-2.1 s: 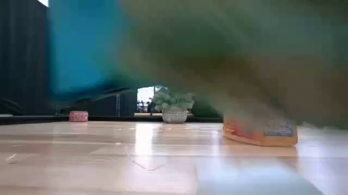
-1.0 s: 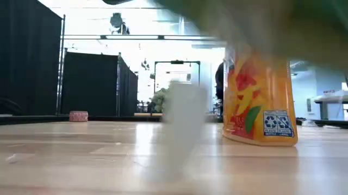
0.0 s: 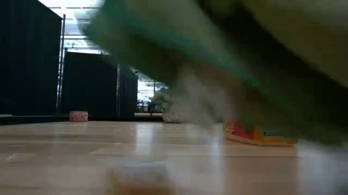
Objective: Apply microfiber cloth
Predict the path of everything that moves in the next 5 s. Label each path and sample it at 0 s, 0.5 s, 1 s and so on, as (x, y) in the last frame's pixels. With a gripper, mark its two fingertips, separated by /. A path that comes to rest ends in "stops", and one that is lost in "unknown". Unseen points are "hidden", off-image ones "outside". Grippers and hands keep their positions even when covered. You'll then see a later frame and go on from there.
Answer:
teal smartphone: hidden hidden hidden (123, 100) (119, 125) stops
green microfiber cloth: (239, 51) (251, 63) (263, 75) (275, 87) (269, 89) (266, 95) (304, 100) (333, 64) (333, 107) (331, 114) (328, 116)
left gripper: outside outside outside (127, 99)/(129, 93) (115, 110)/(123, 98) (110, 74)/(117, 68) (102, 31)/(107, 27) outside outside outside (168, 18)/(174, 3)

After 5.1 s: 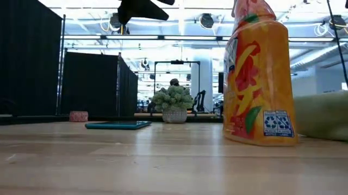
left gripper: (168, 18)/(174, 3) (169, 25)/(176, 12) (171, 28)/(178, 15) (172, 29)/(178, 19) (173, 27)/(177, 21) (173, 25)/(176, 21) (173, 27)/(175, 22) (165, 26)/(168, 21) (147, 25)/(149, 20) (128, 24)/(129, 19) (114, 27)/(115, 22)
right gripper: outside outside outside (287, 57)/(284, 51) (276, 38)/(274, 32) (272, 30)/(271, 25) (274, 16)/(274, 12) (282, 14)/(281, 11) (285, 25)/(285, 21) (289, 35)/(288, 32) (290, 40)/(289, 36)

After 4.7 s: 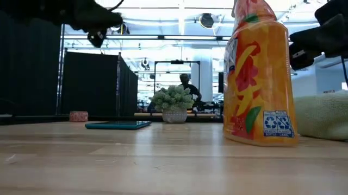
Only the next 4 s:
left gripper: (121, 23)/(122, 18) (109, 29)/(110, 25) (98, 35)/(99, 31) (87, 27)/(88, 23) (89, 41)/(90, 37) (82, 40)/(83, 36) stops

